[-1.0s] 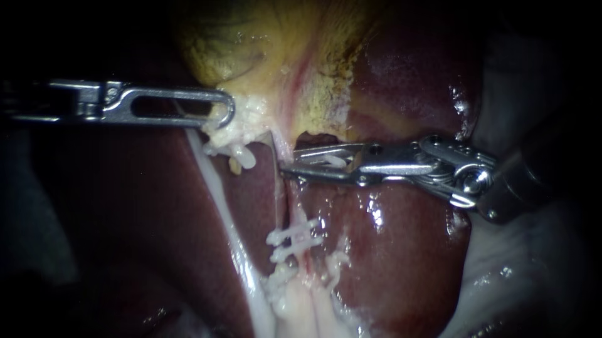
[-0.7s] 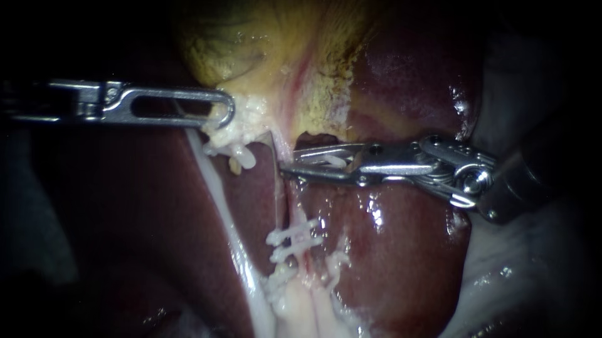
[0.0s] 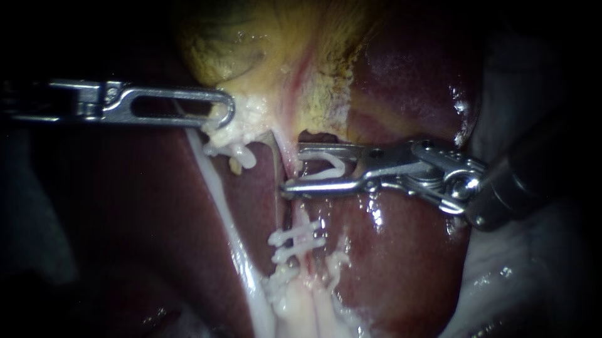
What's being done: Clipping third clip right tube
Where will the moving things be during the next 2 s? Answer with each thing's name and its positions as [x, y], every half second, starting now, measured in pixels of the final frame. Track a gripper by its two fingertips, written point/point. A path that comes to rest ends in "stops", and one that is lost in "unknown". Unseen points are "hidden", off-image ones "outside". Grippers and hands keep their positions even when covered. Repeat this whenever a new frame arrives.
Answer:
white surgical clip: [316, 166] [307, 185] [285, 209] [282, 194] [278, 184]
right gripper: [280, 189]/[287, 148] [273, 207]/[279, 167] [250, 234]/[255, 192] [247, 217]/[252, 177] [243, 199]/[247, 175]

